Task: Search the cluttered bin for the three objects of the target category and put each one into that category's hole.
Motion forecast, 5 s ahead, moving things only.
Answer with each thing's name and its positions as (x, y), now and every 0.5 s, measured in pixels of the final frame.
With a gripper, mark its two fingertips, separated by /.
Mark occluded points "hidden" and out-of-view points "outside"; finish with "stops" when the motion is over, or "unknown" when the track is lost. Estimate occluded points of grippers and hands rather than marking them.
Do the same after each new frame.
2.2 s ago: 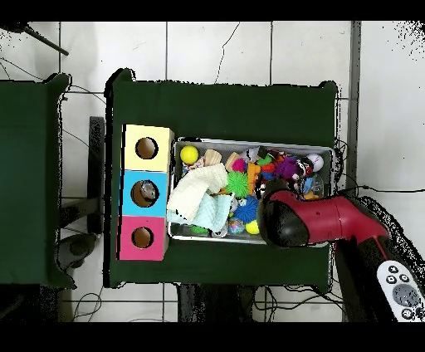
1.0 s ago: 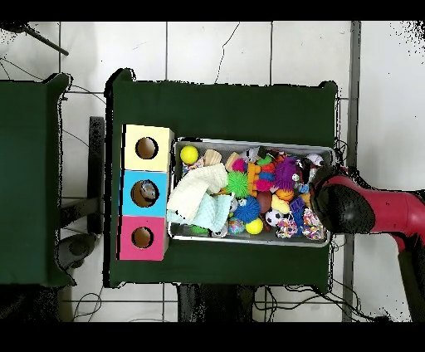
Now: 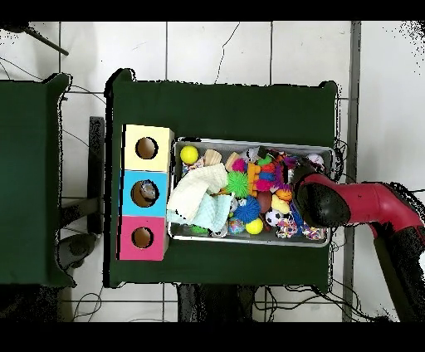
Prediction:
gripper: (287, 161)/(300, 159) (285, 157)/(298, 155) (291, 156)/(305, 153) (296, 155)/(309, 152) (295, 156)/(308, 153) (290, 159)/(303, 155) (299, 166)/(312, 163) (306, 175)/(319, 172) (304, 178)/(317, 174) (301, 182)/(313, 178) (301, 185)/(313, 181)

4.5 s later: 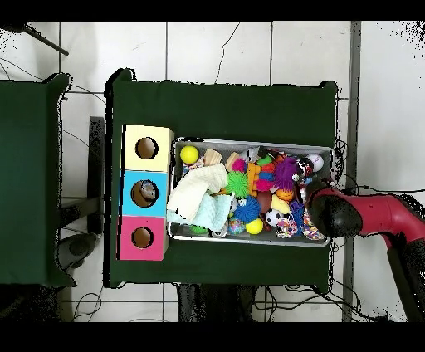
gripper: (301, 182)/(313, 178) (301, 185)/(313, 181) (301, 188)/(313, 184) (302, 189)/(314, 186) (302, 190)/(314, 186) (307, 188)/(311, 186) (312, 186)/(312, 186) (320, 185)/(320, 185) (328, 183)/(328, 183) (327, 181)/(327, 181) (318, 181)/(318, 181)

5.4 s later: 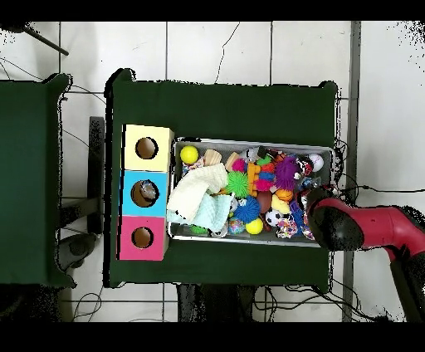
gripper: (309, 184)/(309, 184) (300, 188)/(313, 184) (300, 188)/(313, 184) (302, 188)/(315, 183) (306, 187)/(319, 182) (307, 185)/(320, 181) (302, 183)/(314, 178) (303, 180)/(316, 175) (307, 173)/(321, 168) (306, 173)/(318, 167) (301, 176)/(313, 169)

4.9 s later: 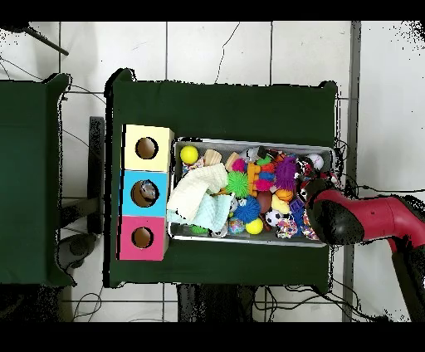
gripper: (302, 175)/(315, 169) (295, 177)/(306, 170) (291, 181)/(303, 174) (301, 184)/(313, 179) (302, 184)/(313, 179) (301, 183)/(313, 177) (303, 180)/(315, 175) (304, 177)/(315, 172) stops

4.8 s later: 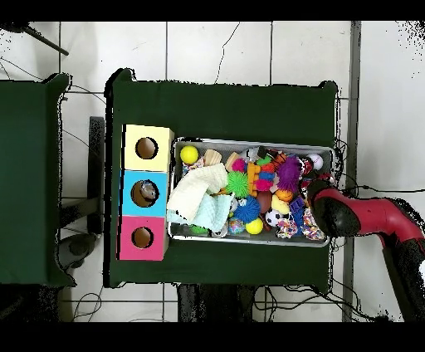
gripper: (302, 176)/(313, 171) (302, 177)/(313, 172) (305, 178)/(311, 175) (304, 174)/(304, 174) (304, 174)/(304, 174) (307, 176)/(307, 176) (308, 177)/(308, 177) (309, 178)/(309, 178) (305, 180)/(316, 174) stops

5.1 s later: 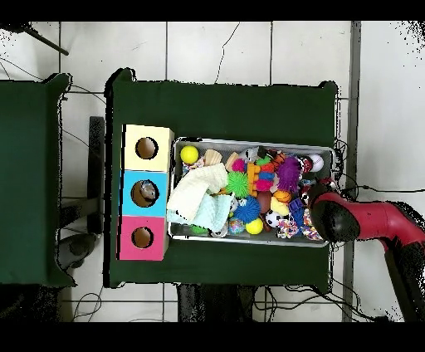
gripper: (304, 182)/(315, 177) (303, 185)/(315, 179) (300, 184)/(311, 178) (295, 183)/(305, 176) (293, 183)/(302, 174) (299, 185)/(308, 177) (299, 185)/(309, 177) (299, 187)/(308, 178) (304, 191)/(314, 183) (307, 195)/(316, 186) (303, 199)/(311, 191)

